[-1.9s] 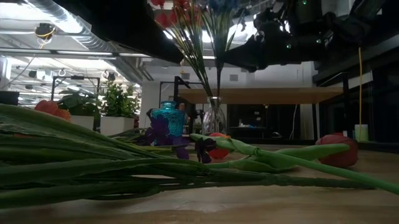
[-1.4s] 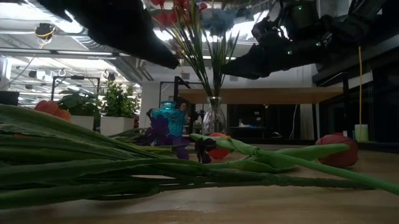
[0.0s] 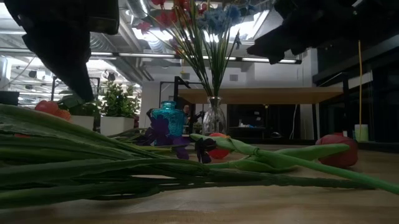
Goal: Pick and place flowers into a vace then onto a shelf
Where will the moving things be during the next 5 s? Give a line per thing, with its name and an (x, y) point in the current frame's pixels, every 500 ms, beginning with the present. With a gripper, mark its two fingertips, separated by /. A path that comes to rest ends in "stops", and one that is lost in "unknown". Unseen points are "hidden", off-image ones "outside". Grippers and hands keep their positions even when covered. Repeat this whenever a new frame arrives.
purple flower bunch: (150, 142) (150, 142) (150, 142) (148, 141) (133, 136) (113, 95) (117, 38) (100, 4) (128, 9) hidden hidden
robot's left gripper: (91, 101)/(91, 101) (79, 102)/(79, 101) (63, 138)/(65, 138) (48, 161)/(48, 164) (34, 151)/(34, 151) (31, 106)/(31, 106) (36, 68)/(35, 67) (100, 2)/(99, 2) outside outside outside
robot's right gripper: (255, 42)/(248, 50) (261, 41)/(253, 49) (266, 35)/(256, 45) (266, 35)/(257, 45) (266, 35)/(256, 45) (267, 37)/(257, 47) (263, 42)/(253, 50) (262, 40)/(252, 49) (270, 12)/(257, 24) outside outside

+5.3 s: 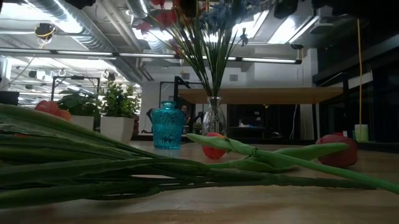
purple flower bunch: hidden hidden (241, 6) (251, 10) (254, 12) (250, 12) (248, 12) (245, 14) (243, 16) (242, 20) (238, 26)
robot's left gripper: outside outside outside outside outside (172, 15)/(172, 15) (173, 16)/(173, 16) (177, 20)/(177, 20) (181, 25)/(181, 25) stops
robot's right gripper: outside outside outside outside outside (255, 4)/(254, 4) (250, 8)/(250, 8) (245, 9)/(245, 9) (244, 10)/(243, 10) (238, 21)/(238, 21) (234, 34)/(234, 34)

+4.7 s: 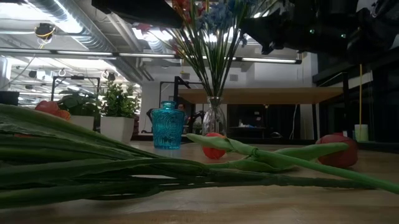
purple flower bunch: (242, 20) (236, 30) (232, 34) (233, 39) (236, 41) (239, 41) (242, 41) (245, 42) stops
robot's left gripper: (181, 25)/(181, 25) (182, 23)/(182, 23) (182, 23)/(182, 23) (182, 23)/(182, 23) (181, 23)/(181, 23) (181, 23)/(181, 23) (179, 24)/(179, 24) (157, 49)/(157, 49) (144, 62)/(144, 62) (143, 63)/(143, 63) (132, 66)/(132, 66)
robot's right gripper: (238, 22)/(238, 22) (227, 39)/(227, 40) (222, 49)/(222, 50) (219, 59)/(218, 66) (222, 65)/(220, 72) (232, 55)/(229, 62) (251, 54)/(246, 62) (264, 49)/(258, 59) (285, 40)/(279, 48) (298, 44)/(298, 45) (318, 23)/(316, 24)

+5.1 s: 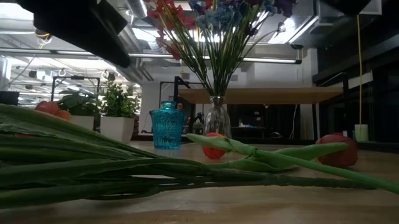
orange-red tulip: (276, 158) (276, 158) (276, 158) (276, 158) (277, 158) (275, 150) (261, 114) (246, 77) (234, 39) (218, 25) (220, 15)
coral flower bunch with long leaves: (106, 159) (106, 159) (106, 159) (106, 159) (106, 159) (105, 160) (100, 165) (95, 170) stops
robot's left gripper: (128, 65)/(128, 65) (124, 63)/(124, 63) (125, 61)/(125, 61) (125, 61)/(125, 61) (125, 61)/(125, 61) (125, 61)/(125, 61) (125, 61)/(125, 61) (111, 45)/(111, 45) (70, 31)/(70, 31) (71, 33)/(71, 33) (101, 26)/(101, 25)
robot's right gripper: outside (351, 42)/(349, 44) (371, 97)/(343, 114) outside/(359, 149) outside/(359, 209) outside outside (324, 118)/(324, 118) (328, 55)/(328, 55) (288, 39)/(288, 39) outside

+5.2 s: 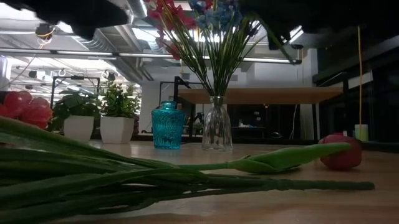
orange-red tulip: (228, 7) (232, 3) (230, 3) (229, 3) (229, 3) hidden (117, 9) (109, 9) (117, 12) (138, 16) (155, 22)
robot's left gripper: (128, 20)/(128, 19) outside outside outside outside outside outside (108, 27)/(108, 26) (117, 47)/(118, 47) (143, 39)/(143, 39) (159, 28)/(159, 28)
robot's right gripper: (241, 4)/(241, 4) outside outside outside outside outside outside outside outside stops

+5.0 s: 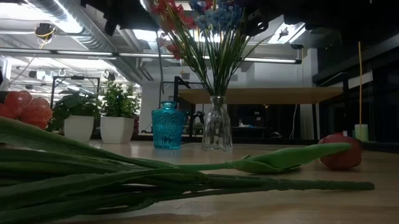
orange-red tulip: (155, 22) (161, 32) (166, 41) (167, 48) (161, 52) (153, 55) stops
robot's left gripper: (159, 28)/(159, 28) (169, 43)/(169, 43) (168, 55)/(169, 54) (166, 58)/(170, 54) (157, 49)/(160, 45) (131, 41)/(132, 37) (119, 36)/(117, 30) (126, 65)/(128, 64) (142, 84)/(145, 84) (148, 98)/(151, 97) (150, 93)/(153, 93)

